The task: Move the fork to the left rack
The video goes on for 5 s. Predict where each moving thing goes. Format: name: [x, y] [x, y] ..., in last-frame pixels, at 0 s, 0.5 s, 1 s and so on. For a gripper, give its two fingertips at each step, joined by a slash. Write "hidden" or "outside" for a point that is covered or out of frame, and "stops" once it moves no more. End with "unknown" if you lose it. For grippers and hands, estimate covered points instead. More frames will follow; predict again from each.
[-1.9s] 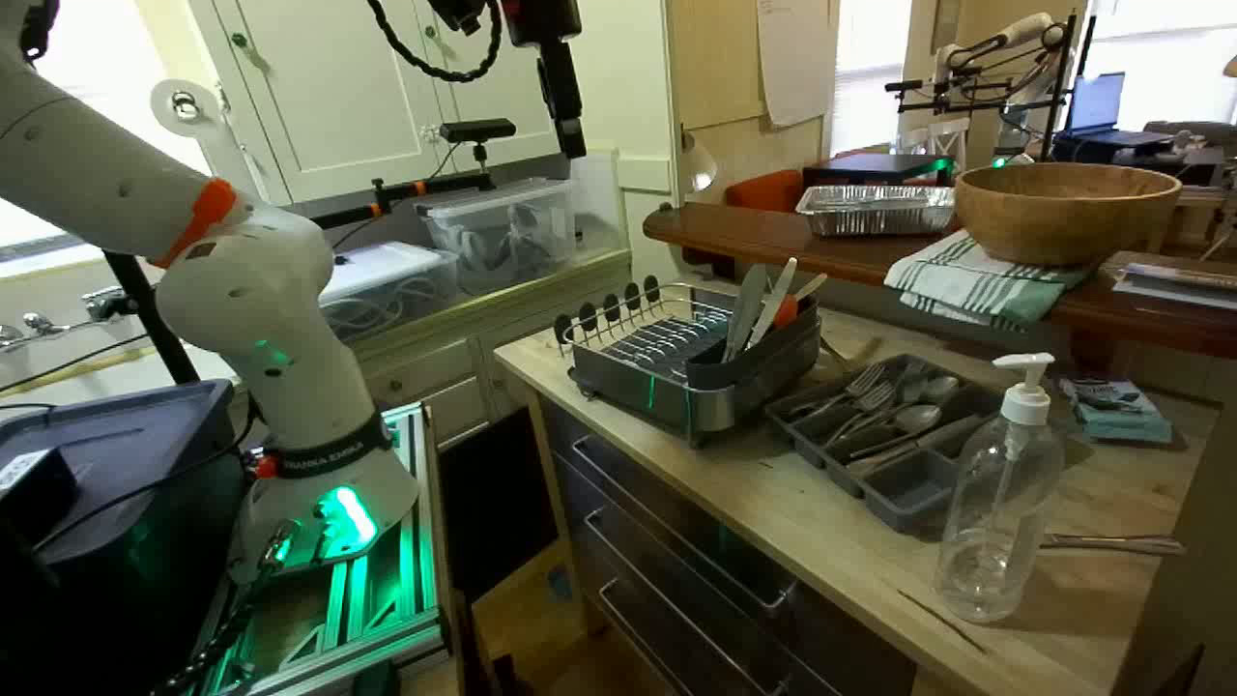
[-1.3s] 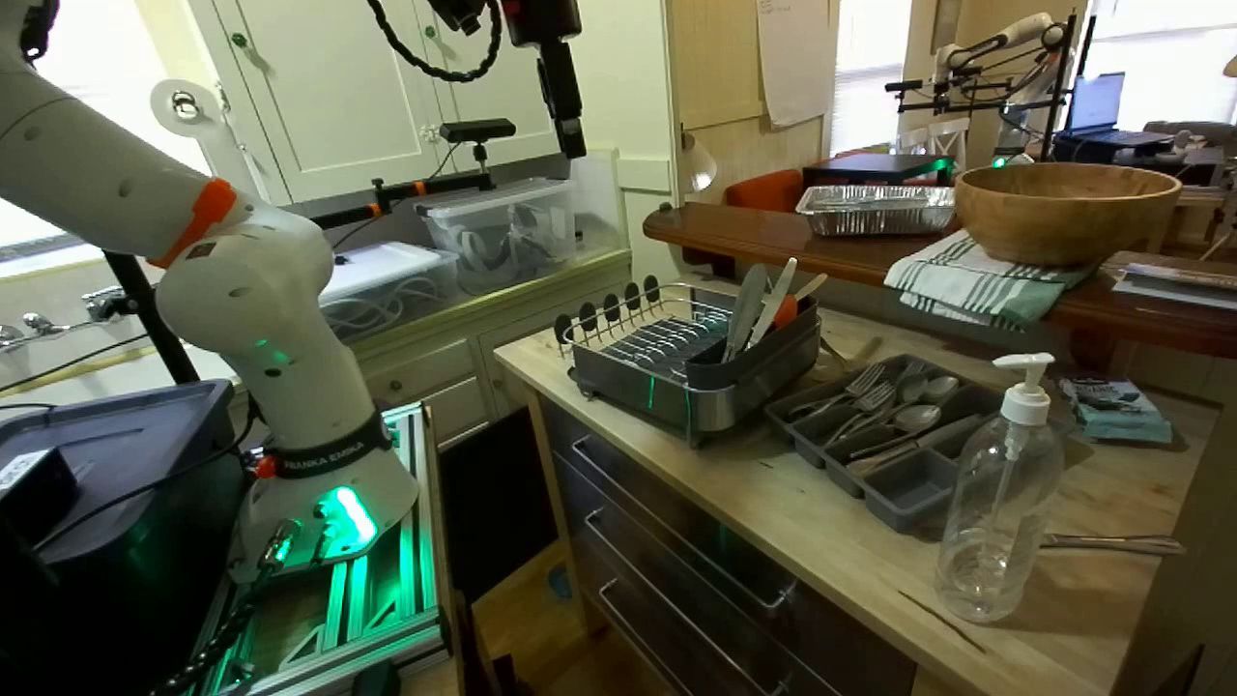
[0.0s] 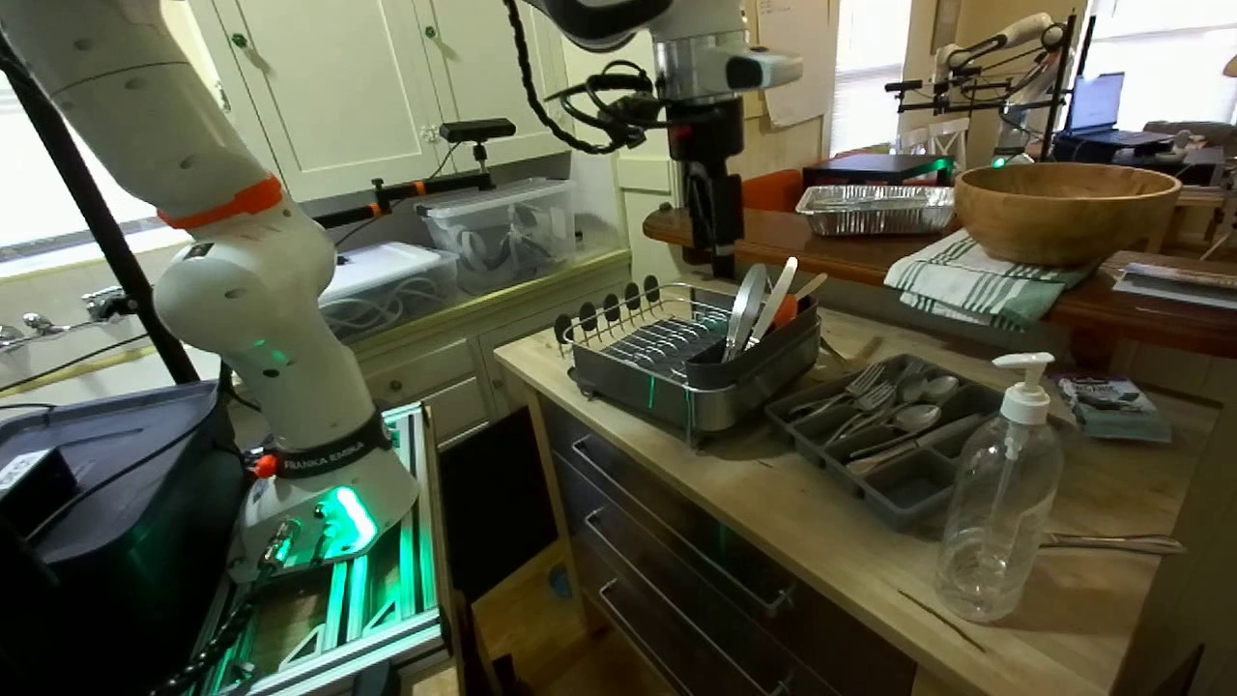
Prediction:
gripper: [725, 278]/[704, 254] [775, 330]/[749, 302] [786, 333]/[759, 306] [837, 392]/[796, 362] [873, 406]/[828, 373] [886, 407]/[833, 375] [870, 404]/[817, 371] [851, 407]/[812, 379] [846, 403]/[827, 387] [852, 404]/[833, 387] [850, 405]/[845, 400]

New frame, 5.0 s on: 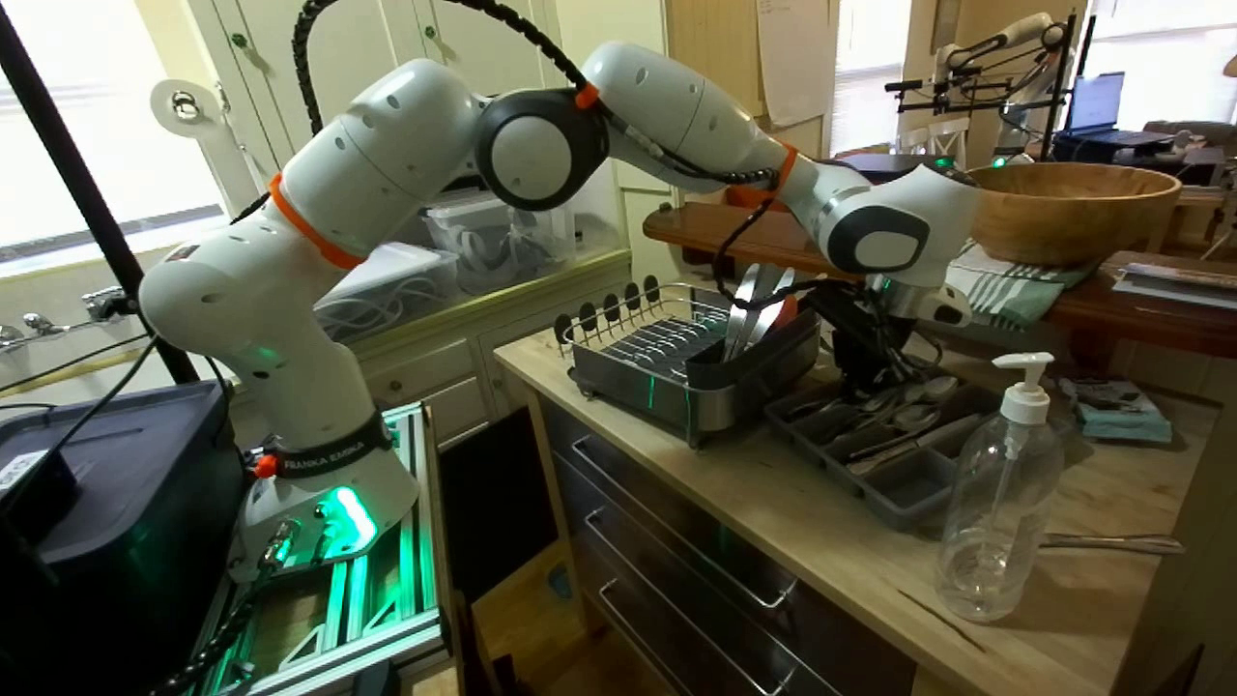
silver fork: [837, 396] [835, 398] [839, 396] [852, 373] [864, 337] [867, 306] [871, 272] [837, 256] [788, 255] [740, 258] [737, 264]
gripper: [850, 405]/[845, 400] [849, 409]/[843, 405] [844, 411]/[843, 411] [877, 368]/[877, 367] [889, 330]/[889, 330] [893, 299]/[893, 299] [897, 262]/[896, 262] [870, 242]/[869, 242] [809, 248]/[809, 248] [769, 249]/[769, 249] [765, 252]/[765, 252]

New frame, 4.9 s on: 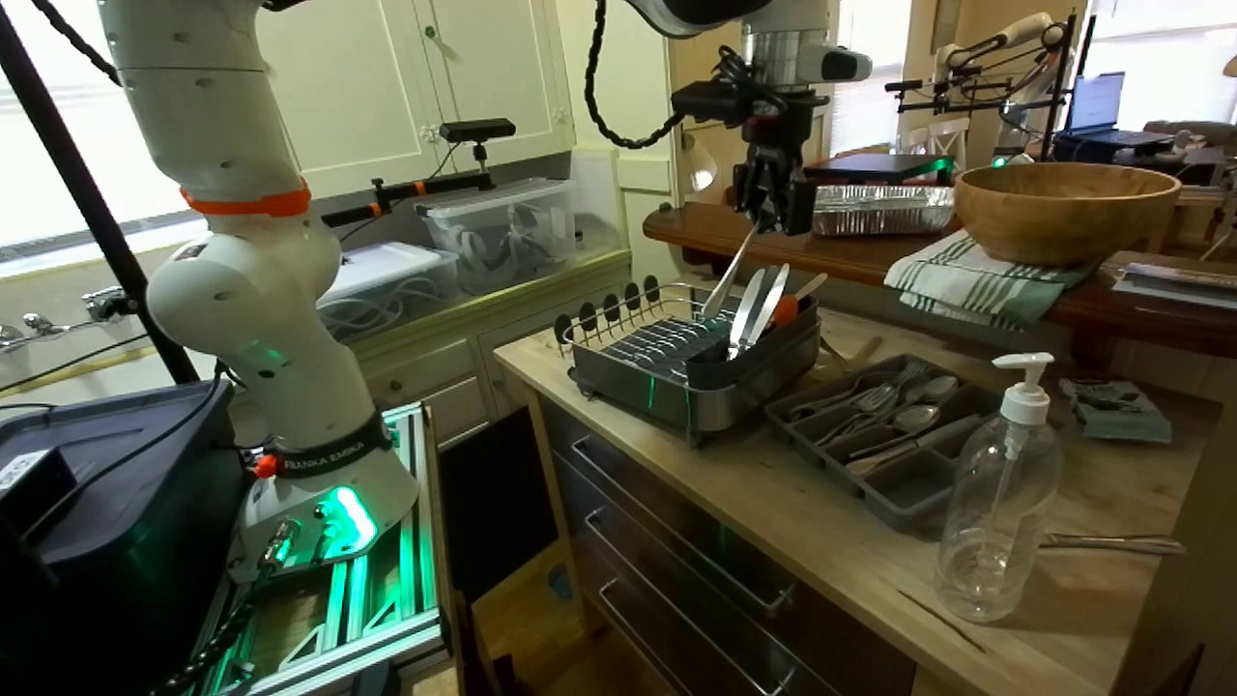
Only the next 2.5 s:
silver fork: [736, 263] [740, 272] [745, 288] [747, 303] [744, 313] [742, 321]
gripper: [766, 251]/[766, 251] [766, 261]/[766, 261] [771, 280]/[770, 280] [770, 295]/[770, 295] [750, 325]/[749, 325] [774, 300]/[745, 296]

